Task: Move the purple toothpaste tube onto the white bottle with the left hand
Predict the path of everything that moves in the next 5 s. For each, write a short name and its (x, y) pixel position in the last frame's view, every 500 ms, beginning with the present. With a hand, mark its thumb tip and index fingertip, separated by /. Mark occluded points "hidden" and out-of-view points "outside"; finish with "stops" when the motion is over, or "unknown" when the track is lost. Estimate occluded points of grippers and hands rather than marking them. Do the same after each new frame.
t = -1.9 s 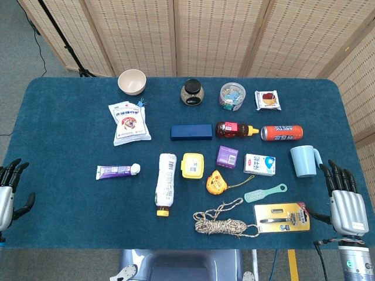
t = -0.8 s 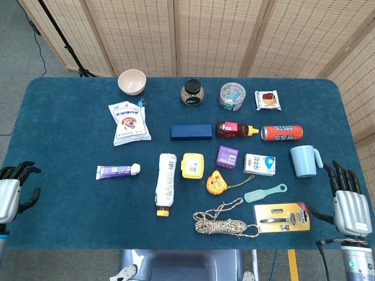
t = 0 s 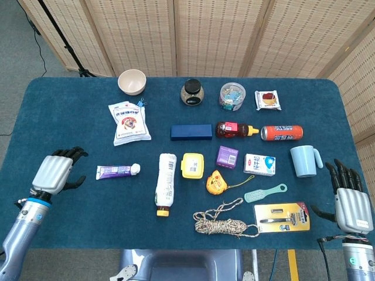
purple toothpaste tube: (118, 171) (118, 171) (118, 171) (118, 171) (118, 171) (118, 171) (119, 172) (117, 168) (113, 163) (118, 165) (131, 167)
left robot hand: (84, 177)/(87, 155) (105, 174)/(110, 155) (115, 176)/(120, 158) (122, 177)/(126, 161) (124, 178)/(128, 162) (124, 178)/(129, 163) (124, 179)/(128, 165) (122, 173)/(126, 160) (118, 168)/(124, 156) (121, 171)/(129, 161) (134, 173)/(144, 163)
right robot hand: (312, 206)/(326, 163) (312, 207)/(327, 164) (314, 209)/(330, 166) (318, 210)/(334, 168) (321, 212)/(339, 169) (323, 213)/(343, 170) (323, 213)/(342, 170) (320, 212)/(339, 169) (305, 209)/(320, 165) (280, 204)/(286, 159) (255, 204)/(251, 161)

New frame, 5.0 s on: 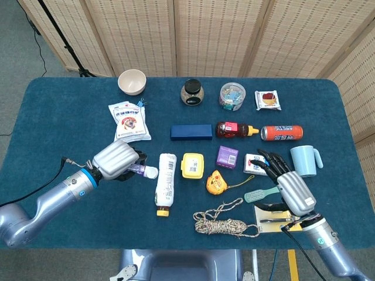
purple toothpaste tube: (131, 167) (142, 166) (155, 165) (163, 165) (170, 166) (175, 167) (178, 167) (178, 167) (176, 167) (174, 166) (173, 166)
left robot hand: (134, 173)/(144, 163) (145, 171)/(154, 162) (156, 170)/(164, 161) (164, 170)/(173, 161) (171, 171)/(179, 161) (175, 172)/(182, 163) (177, 172)/(184, 163) (177, 171)/(184, 162) (175, 171)/(183, 162) (174, 171)/(181, 162) (173, 170)/(180, 161)
right robot hand: (255, 204)/(251, 161) (237, 205)/(229, 167) (226, 203)/(218, 166) (221, 202)/(210, 167) (215, 203)/(202, 169) (211, 203)/(198, 169) (208, 203)/(196, 170) (208, 204)/(195, 171) (208, 205)/(195, 171) (207, 205)/(195, 173) (205, 204)/(194, 176)

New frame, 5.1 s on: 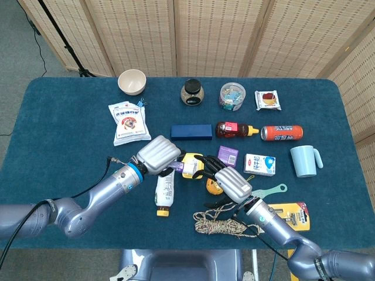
purple toothpaste tube: (172, 166) (171, 166) (165, 164) (166, 160) (166, 156) (170, 156) (180, 157) (189, 159) (197, 160) (204, 161) (207, 161)
left robot hand: (173, 170)/(180, 160) (172, 171)/(179, 162) (166, 168)/(173, 159) (167, 165)/(174, 155) (167, 162)/(173, 152) (170, 162)/(177, 151) (179, 163)/(186, 152) (189, 165)/(195, 154) (197, 165)/(203, 155) (204, 167)/(211, 156) (207, 167)/(214, 156)
right robot hand: (204, 204)/(193, 177) (206, 203)/(195, 172) (218, 197)/(212, 154) (225, 189)/(226, 144) (246, 166)/(242, 130) (255, 158)/(243, 126) (241, 153)/(232, 126) (233, 150)/(229, 124) (229, 148)/(229, 122) (228, 148)/(228, 122) (231, 146)/(228, 121)

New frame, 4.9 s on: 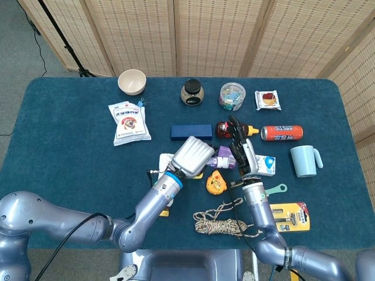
purple toothpaste tube: (207, 162) (208, 161) (211, 161) (214, 161) (214, 161) (214, 161) (214, 160) (202, 158) (184, 160) (176, 159) (169, 161)
left robot hand: (206, 167)/(213, 156) (208, 166)/(215, 155) (211, 166)/(218, 155) (213, 166)/(221, 155) (214, 166)/(221, 155) (214, 166)/(221, 154) (213, 165)/(221, 153) (202, 164)/(210, 153) (185, 165)/(192, 153) (178, 165)/(187, 151) (164, 157)/(175, 138)
right robot hand: (230, 146)/(228, 121) (232, 145)/(227, 122) (231, 145)/(225, 122) (230, 145)/(224, 122) (231, 143)/(225, 122) (232, 142)/(225, 121) (234, 142)/(226, 121) (241, 141)/(235, 119) (253, 139)/(250, 117) (258, 138)/(256, 115) (257, 141)/(265, 114)

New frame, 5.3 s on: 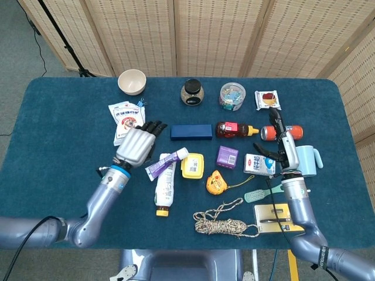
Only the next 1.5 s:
left robot hand: (154, 149)/(166, 125) (102, 148)/(113, 131) (49, 160)/(58, 143) (17, 179)/(25, 161)
right robot hand: (254, 144)/(271, 114) (265, 159)/(286, 118) (293, 180)/(308, 137) (311, 198)/(326, 156)

